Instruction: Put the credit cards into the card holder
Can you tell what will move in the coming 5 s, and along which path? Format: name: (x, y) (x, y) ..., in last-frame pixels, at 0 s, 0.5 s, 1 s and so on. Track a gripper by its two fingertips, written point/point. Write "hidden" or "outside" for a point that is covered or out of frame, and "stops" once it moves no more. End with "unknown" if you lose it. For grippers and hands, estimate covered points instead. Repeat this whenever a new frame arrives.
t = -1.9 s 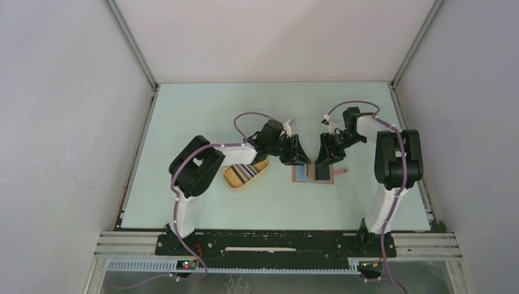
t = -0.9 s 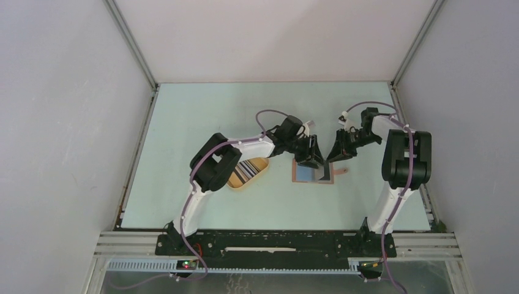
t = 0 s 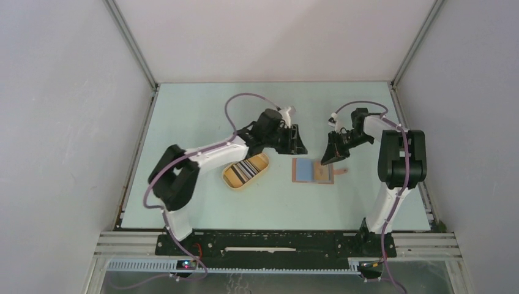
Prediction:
robot's left gripper: (299, 151)/(306, 151) (241, 132)/(261, 132) (218, 158)/(236, 152) (218, 176)/(231, 166) (222, 180)/(229, 173) (225, 183)/(230, 179) stops
robot's right gripper: (322, 163)/(323, 163) (326, 163)/(327, 163) (289, 147)/(292, 136) (244, 174)/(249, 168) (244, 173)/(252, 168) (244, 174)/(252, 169) (241, 175)/(248, 172) (240, 179)/(247, 177) (244, 176)/(250, 174) (246, 172)/(251, 171) (251, 169)/(254, 168)

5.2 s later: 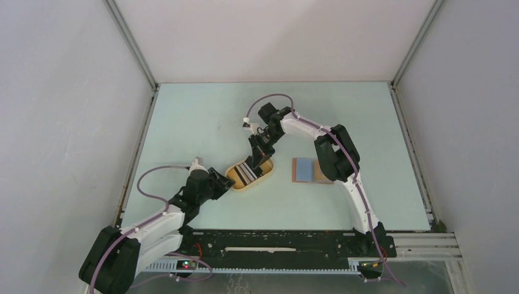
black credit card: (254, 166) (256, 156) (280, 161) (307, 142) (307, 141) (305, 142) (301, 148) (304, 164) (307, 167) (307, 172) (307, 174)
robot's left gripper: (229, 185)/(233, 181) (226, 177)/(235, 171) (245, 157)/(253, 155) (292, 135)/(297, 135) (304, 139)/(307, 139) (304, 138)/(304, 138) (297, 144)/(297, 144) (303, 160)/(303, 160) (305, 165)/(305, 165) (306, 170)/(306, 170) (308, 170)/(308, 170)
robot's right gripper: (254, 168)/(254, 168) (259, 156)/(259, 156) (282, 161)/(282, 161) (308, 143)/(308, 143) (308, 142)/(308, 142) (307, 143)/(307, 143) (318, 147)/(320, 146) (327, 162)/(328, 162) (325, 171)/(325, 171) stops

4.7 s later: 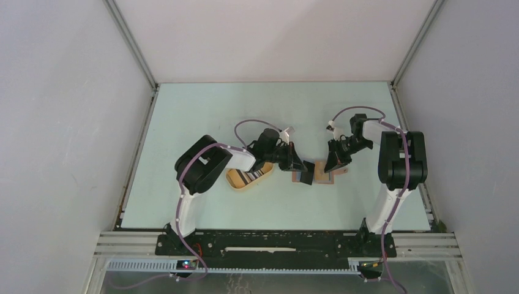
black credit card: (307, 173) (307, 174) (307, 173) (309, 171) (311, 170) (313, 169) (315, 169) stops
robot's right gripper: (326, 171)/(326, 171) (326, 171)/(326, 171) (326, 171)/(326, 171) (326, 171)/(326, 171) (326, 171)/(326, 171) (326, 171)/(326, 171) (326, 171)/(327, 171) (322, 165)/(323, 164) (302, 177)/(302, 176) (302, 174)/(302, 174) (308, 174)/(308, 174)

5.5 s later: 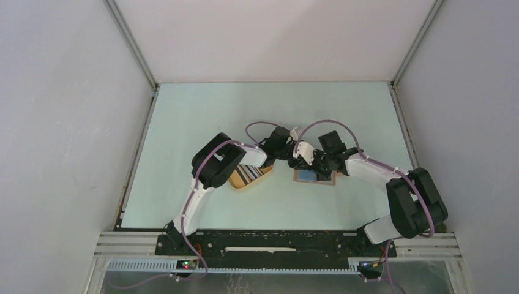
robot's left gripper: (315, 168)/(317, 167) (315, 169)/(318, 167) (315, 154)/(318, 153) (328, 85)/(334, 73) (330, 33)/(307, 10) (332, 31)/(308, 5) (329, 34)/(308, 9) (322, 31)/(299, 7) (278, 80)/(281, 70) (225, 124)/(244, 120) (212, 164)/(230, 157)
robot's right gripper: (316, 171)/(316, 171) (325, 167)/(325, 166) (328, 160)/(329, 159) (332, 159)/(332, 158) (331, 159)/(332, 159) (331, 159)/(332, 159) (331, 160)/(331, 159) (314, 161)/(315, 160) (283, 153)/(286, 147) (257, 162)/(261, 159) (248, 167)/(255, 163)

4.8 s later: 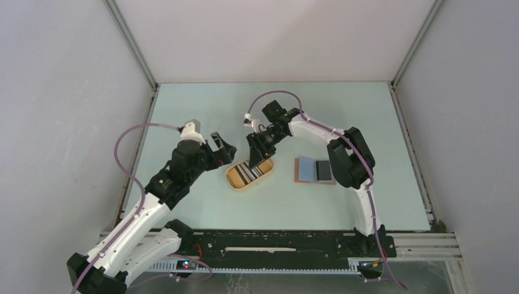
robot's left gripper: (214, 154)/(234, 147) (212, 171)/(227, 162) (217, 176)/(227, 169) (220, 175)/(229, 169) stops
robot's right gripper: (250, 168)/(256, 165) (247, 168)/(254, 164) (245, 171)/(253, 167) (243, 172)/(249, 172) (241, 174)/(248, 174) (241, 175)/(247, 175) (244, 172)/(250, 172) (248, 169)/(253, 169) (250, 170)/(256, 170) stops

